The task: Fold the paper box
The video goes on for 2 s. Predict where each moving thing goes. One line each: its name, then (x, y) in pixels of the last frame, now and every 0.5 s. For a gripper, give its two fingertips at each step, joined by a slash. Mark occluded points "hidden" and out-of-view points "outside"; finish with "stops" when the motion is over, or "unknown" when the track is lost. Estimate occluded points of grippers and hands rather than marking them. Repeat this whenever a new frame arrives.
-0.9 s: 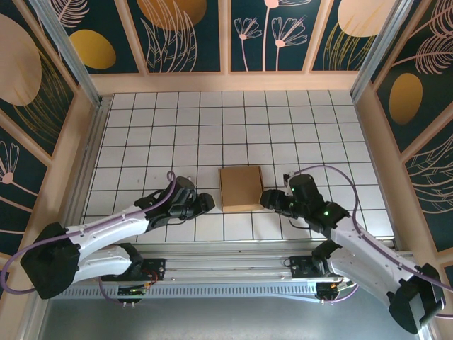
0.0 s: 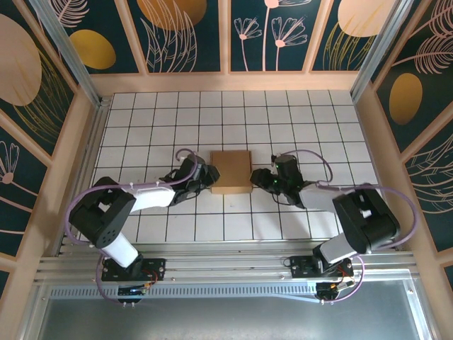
brown cardboard box: (231, 172) (220, 146) (213, 125) stops
robot's left gripper: (209, 177)/(216, 173) (195, 139)/(201, 134) (187, 129)/(199, 122) (131, 159)/(151, 151) (111, 166)/(136, 158)
robot's right gripper: (252, 177)/(257, 180) (233, 136)/(238, 139) (246, 121)/(255, 127) (314, 158)/(332, 167) (311, 162)/(334, 168)

